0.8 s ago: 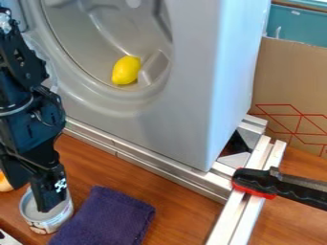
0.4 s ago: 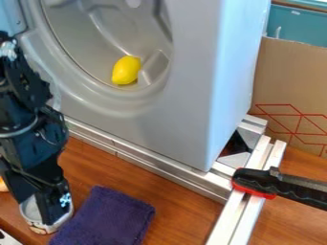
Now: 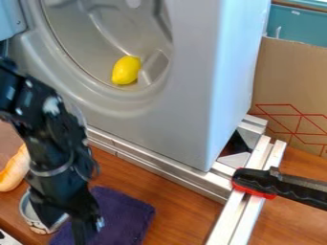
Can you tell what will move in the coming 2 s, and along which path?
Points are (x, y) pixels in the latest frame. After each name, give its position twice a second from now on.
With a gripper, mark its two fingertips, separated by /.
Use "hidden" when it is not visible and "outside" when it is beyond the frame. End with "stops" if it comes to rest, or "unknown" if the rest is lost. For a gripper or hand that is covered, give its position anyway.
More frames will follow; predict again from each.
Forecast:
purple cloth: (101, 228) (101, 228) (103, 227) (117, 214) (125, 207)
black robot gripper: (49, 227)/(81, 243) (61, 242)/(92, 243) (69, 243)/(100, 243) (97, 206)/(125, 217) (114, 182)/(141, 201)

